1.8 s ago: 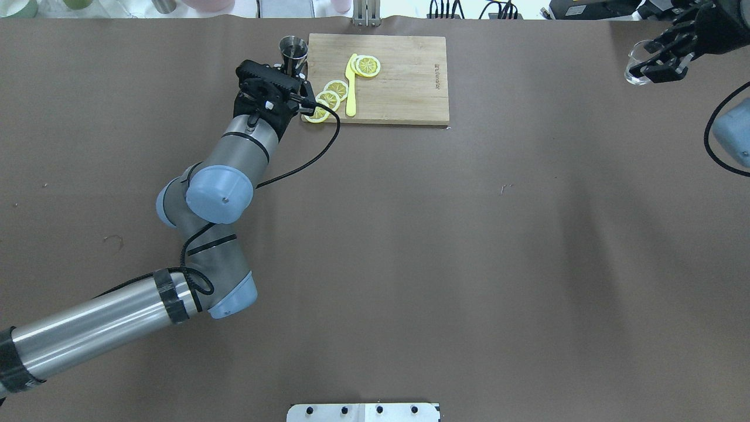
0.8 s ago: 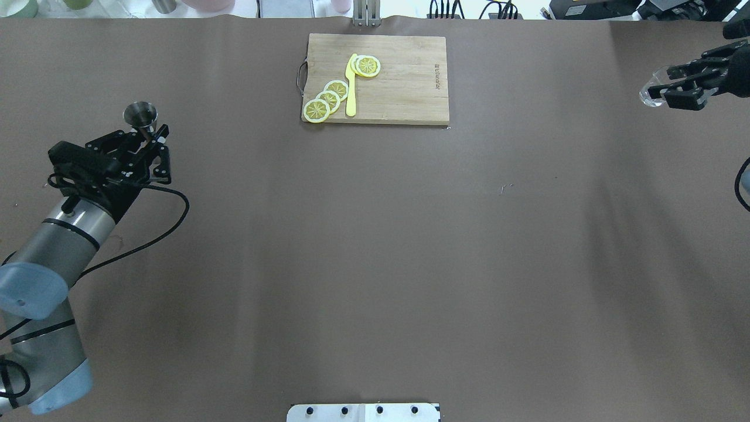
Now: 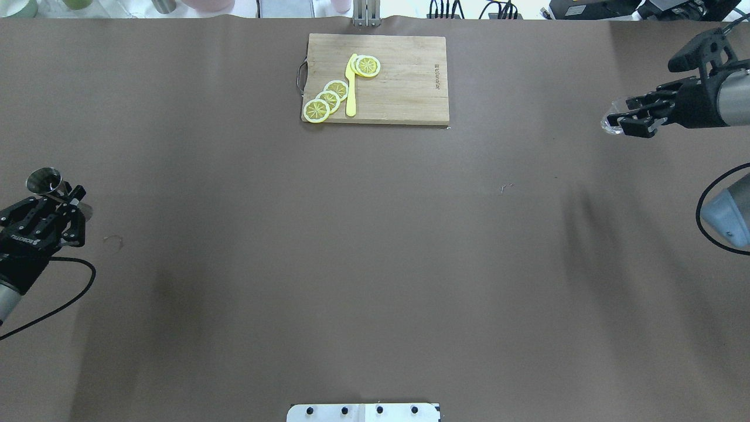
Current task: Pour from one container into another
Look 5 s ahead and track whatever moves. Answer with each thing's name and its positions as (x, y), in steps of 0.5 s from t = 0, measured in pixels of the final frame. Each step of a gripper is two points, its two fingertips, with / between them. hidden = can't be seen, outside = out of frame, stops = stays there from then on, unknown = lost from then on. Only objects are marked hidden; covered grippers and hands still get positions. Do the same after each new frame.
steel jigger: (62, 193) (27, 212) (17, 211) (29, 199) (36, 202) (38, 209) (39, 215) (44, 218) (50, 220) stops
small clear glass: (620, 117) (596, 136) (575, 153) (571, 159) (571, 165) stops
robot's left gripper: (65, 189)/(77, 191) (32, 205)/(43, 206) (24, 203)/(35, 203) (41, 188)/(52, 189) (47, 193)/(58, 194) (49, 202)/(60, 203) (49, 207)/(60, 207) (53, 209)/(63, 210) (56, 211)/(68, 211) (55, 212)/(72, 213) (42, 215)/(82, 217)
robot's right gripper: (606, 122)/(623, 107) (586, 140)/(602, 126) (566, 154)/(582, 140) (564, 158)/(579, 144) (564, 164)/(580, 151) (562, 166)/(577, 153) (559, 167)/(575, 153) (552, 170)/(578, 147) (552, 168)/(579, 144) (558, 161)/(584, 137) (562, 156)/(588, 132)

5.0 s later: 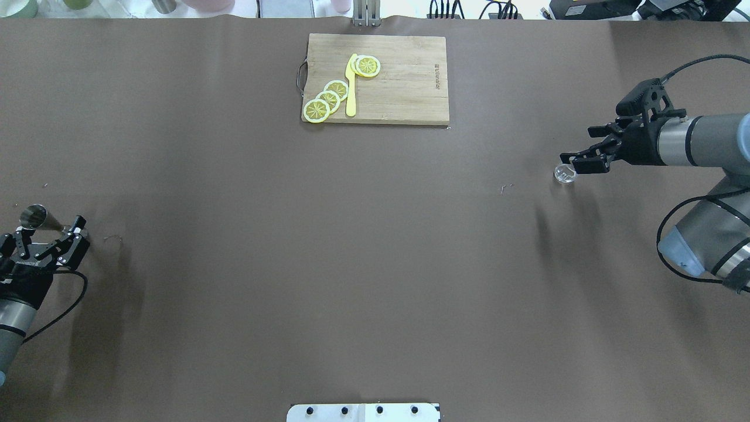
robot's left gripper: (43, 215)/(82, 217) (40, 216)/(84, 218) (20, 212)/(66, 215) outside/(44, 209) outside/(53, 198) (53, 160)/(107, 175) (114, 122)/(164, 138) (145, 87)/(192, 105) (114, 82)/(162, 99) (61, 69)/(114, 85) (28, 40)/(83, 53)
robot's right gripper: (562, 156)/(588, 132) (572, 150)/(598, 126) (613, 133)/(644, 112) (671, 133)/(708, 117) (722, 132)/outside outside outside outside outside outside outside

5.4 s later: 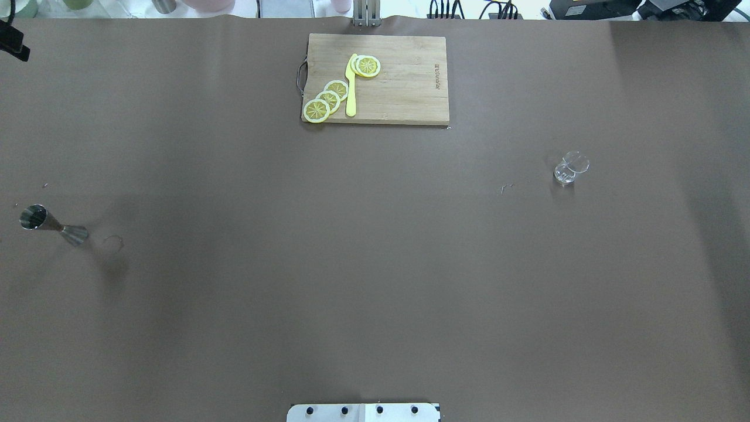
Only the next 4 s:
robot's left gripper: outside/(23, 60) outside outside outside outside outside stops

